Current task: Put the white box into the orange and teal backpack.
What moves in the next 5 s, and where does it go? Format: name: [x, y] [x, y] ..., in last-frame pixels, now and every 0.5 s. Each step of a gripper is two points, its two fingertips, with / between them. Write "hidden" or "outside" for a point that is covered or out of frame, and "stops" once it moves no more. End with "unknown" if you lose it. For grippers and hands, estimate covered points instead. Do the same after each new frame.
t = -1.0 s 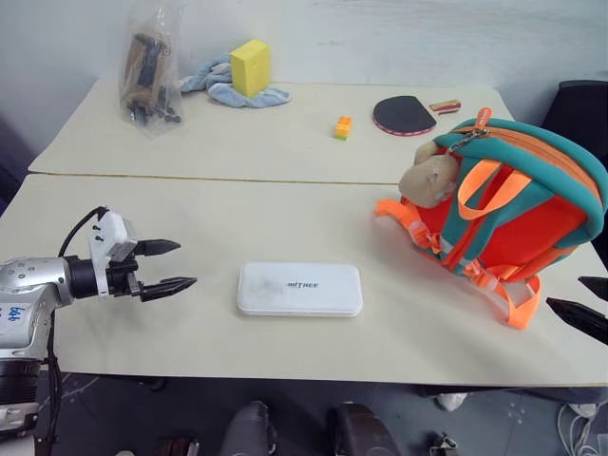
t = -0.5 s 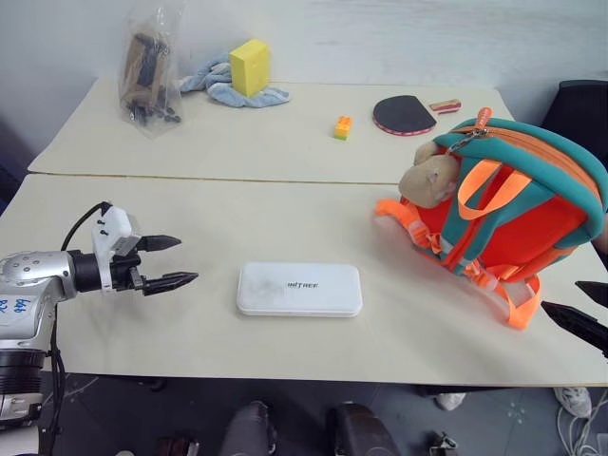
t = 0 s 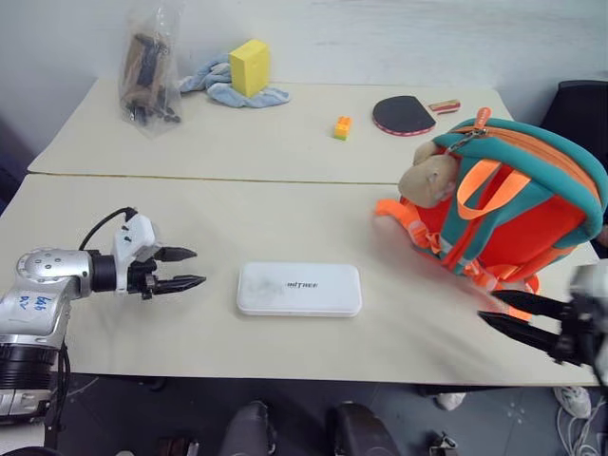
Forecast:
white box: [299, 289] [306, 288] [320, 288] [323, 287] [326, 289] [323, 275] [319, 260] [305, 231] [293, 185] [309, 123] [337, 112]
orange and teal backpack: [507, 202] [507, 202] [507, 202] [507, 202] [518, 208] [519, 209] [518, 207] [513, 204] [506, 199] [490, 208] [475, 232]
beige plush hamster keychain: [428, 178] [428, 178] [428, 178] [428, 178] [440, 181] [442, 182] [442, 181] [437, 177] [429, 169] [412, 186] [400, 225]
left gripper: [198, 254]/[206, 278] [244, 279]/[244, 283] [253, 278]/[255, 287] [250, 291]/[241, 292] [286, 283]/[275, 287] [297, 272]/[287, 278] [299, 261]/[290, 267] [290, 236]/[283, 243] [282, 193]/[276, 202] [294, 138]/[286, 149] [310, 131]/[303, 138]
right gripper: [477, 313]/[490, 293] [395, 295]/[396, 293] [391, 292]/[392, 290] [387, 285]/[388, 282] [383, 287]/[384, 284] [398, 290]/[403, 284] [415, 295]/[426, 284] [447, 267]/[480, 254] [440, 219]/[489, 215] [432, 242]/[495, 228] [448, 282]/[519, 249]

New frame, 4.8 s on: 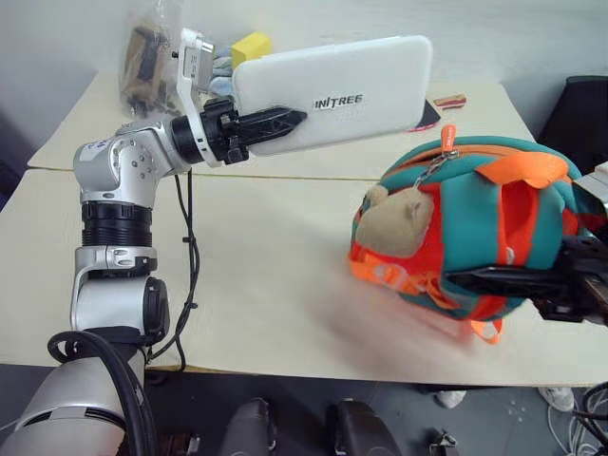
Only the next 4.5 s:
white box: [332, 96] [346, 137] [358, 155] [404, 188] hidden hidden hidden hidden hidden hidden
orange and teal backpack: [472, 228] [480, 238] [489, 244] [489, 247] [477, 244] [472, 242] [473, 243] [470, 241] [472, 243] [476, 252]
beige plush hamster keychain: [393, 221] [410, 231] [417, 231] [406, 235] [381, 219] [375, 211] [387, 218] [375, 184] [346, 217] [329, 264]
left gripper: [308, 115]/[299, 127] [315, 154]/[308, 153] [324, 172]/[319, 165] [382, 200]/[383, 189] [376, 213]/[382, 178] [360, 209]/[369, 157] [371, 224]/[383, 185] [363, 193]/[369, 172] [340, 223]/[341, 210] [305, 270]/[308, 249]
right gripper: [445, 276]/[518, 245] [453, 289]/[521, 255] [469, 285]/[531, 252] [451, 282]/[517, 252] [420, 286]/[489, 258] [411, 285]/[480, 259] [409, 281]/[479, 258] [421, 281]/[488, 262] [432, 286]/[497, 269] [458, 309]/[504, 289]

